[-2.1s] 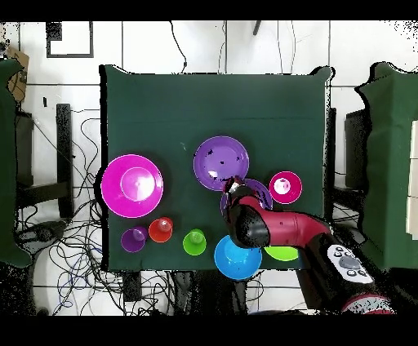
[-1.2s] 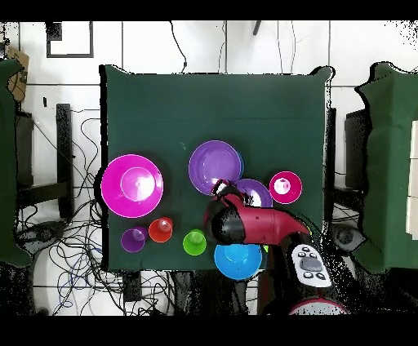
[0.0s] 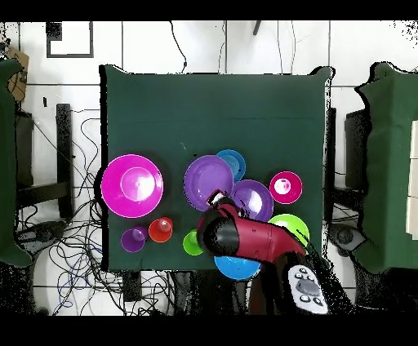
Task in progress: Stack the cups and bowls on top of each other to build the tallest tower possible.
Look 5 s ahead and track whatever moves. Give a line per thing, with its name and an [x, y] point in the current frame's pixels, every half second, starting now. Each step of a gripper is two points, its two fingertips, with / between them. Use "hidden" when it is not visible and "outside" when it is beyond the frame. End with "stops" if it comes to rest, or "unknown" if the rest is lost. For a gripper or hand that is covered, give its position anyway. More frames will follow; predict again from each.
purple plate: [208, 183] [199, 195] [206, 201] [211, 211] stops
gripper: [229, 198]/[229, 198] [218, 210]/[218, 210] [226, 215]/[226, 215] [235, 211]/[243, 220] [236, 208]/[245, 217] [220, 210]/[230, 219] [213, 208]/[223, 218] [209, 191]/[219, 201] [195, 182]/[205, 192] [189, 179]/[198, 188] [175, 167]/[186, 176]

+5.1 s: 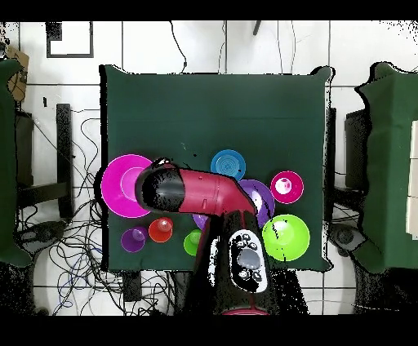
gripper: [171, 166]/[182, 175] [156, 169]/[167, 177] [162, 175]/[173, 182] [174, 182]/[184, 189] [174, 181]/[184, 188] [171, 172]/[182, 179] [163, 171]/[174, 178] [150, 176]/[162, 183] [149, 179]/[160, 185] [154, 184]/[165, 190] [155, 183]/[166, 189]

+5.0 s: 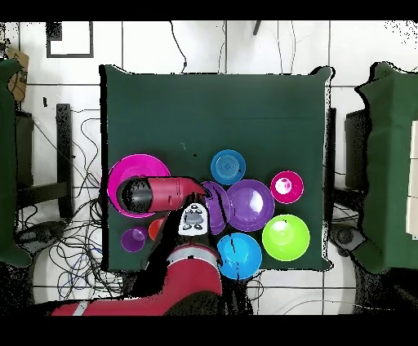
gripper: [155, 183]/[166, 189] [153, 173]/[164, 179] [160, 166]/[171, 173] [168, 164]/[178, 172] [167, 164]/[178, 172] [169, 166]/[179, 173] [173, 171]/[184, 178] [176, 170]/[186, 177] [172, 161]/[183, 167] [174, 153]/[186, 158] [150, 155]/[163, 159]

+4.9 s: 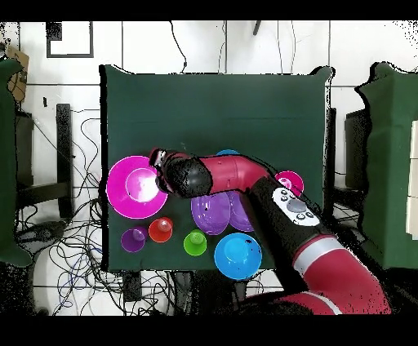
gripper: [158, 153]/[170, 157] [144, 160]/[157, 163] [146, 164]/[158, 166] [151, 167]/[164, 168] [152, 173]/[165, 174] [156, 177]/[168, 179] [157, 177]/[170, 179] [158, 177]/[170, 179] [160, 178]/[172, 180] [165, 180]/[176, 181] [166, 179]/[178, 181]

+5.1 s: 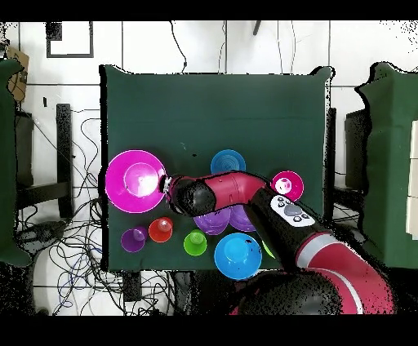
large magenta bowl: [136, 181] [136, 181] [136, 181] [145, 188] [153, 195] [153, 195] [153, 199] [159, 196] [162, 194] [165, 191] [167, 189]
orange cup: [161, 230] [161, 230] [161, 230] [161, 230] [168, 239] [178, 248] [181, 251] stops
gripper: [166, 179]/[178, 181] [160, 182]/[172, 184] [155, 189]/[167, 190] [166, 197]/[177, 198] [169, 197]/[181, 198] [172, 195]/[183, 196] [180, 188]/[192, 190] [188, 184]/[199, 186] [192, 186]/[201, 187] [195, 186]/[196, 186] [196, 186]/[197, 186]

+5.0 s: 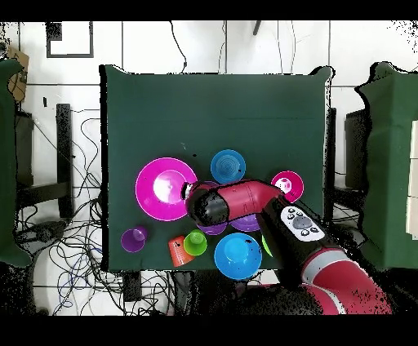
large magenta bowl: [167, 189] [167, 186] [183, 163] [212, 159] [228, 156] [234, 157] [229, 164] [227, 167] stops
gripper: [196, 186]/[197, 186] [197, 185]/[197, 185] [212, 173]/[212, 173] [242, 170]/[242, 170] [258, 169]/[258, 169] [261, 174]/[261, 174] [252, 183]/[252, 183] [251, 185]/[251, 185] [250, 185]/[250, 185] [249, 184]/[249, 184] [250, 179]/[250, 179]

